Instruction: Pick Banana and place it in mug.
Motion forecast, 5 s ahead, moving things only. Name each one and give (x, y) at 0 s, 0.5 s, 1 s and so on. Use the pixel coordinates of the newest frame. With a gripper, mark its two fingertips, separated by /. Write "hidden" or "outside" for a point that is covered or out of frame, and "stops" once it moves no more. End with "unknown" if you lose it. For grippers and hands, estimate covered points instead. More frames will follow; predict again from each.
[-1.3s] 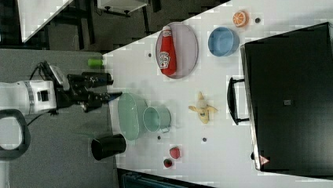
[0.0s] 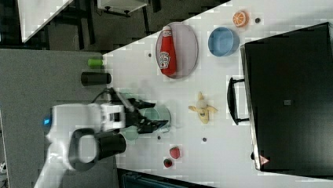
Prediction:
peeled yellow toy banana: (203, 109) (203, 109) (203, 109) (200, 106) (194, 103) (179, 103) (148, 110) (138, 115) (128, 120) (119, 125) (130, 123)
black robot gripper: (168, 122)/(156, 105) (188, 119)/(174, 106) (203, 115)/(189, 105) (205, 111)/(193, 103) (201, 107)/(192, 102) (186, 108)/(180, 104) (156, 116)/(149, 112) (145, 121)/(138, 117) (134, 126)/(128, 123) (124, 130)/(118, 128) (135, 131)/(128, 123)

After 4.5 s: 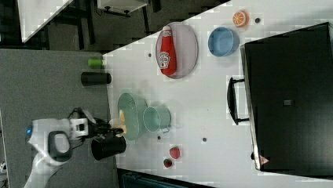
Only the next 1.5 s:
peeled yellow toy banana: (119, 125) (130, 123) (141, 121) (148, 120)
black robot gripper: (124, 130)/(118, 128) (135, 131)/(127, 123) (145, 131)/(137, 119) (151, 131)/(143, 117)

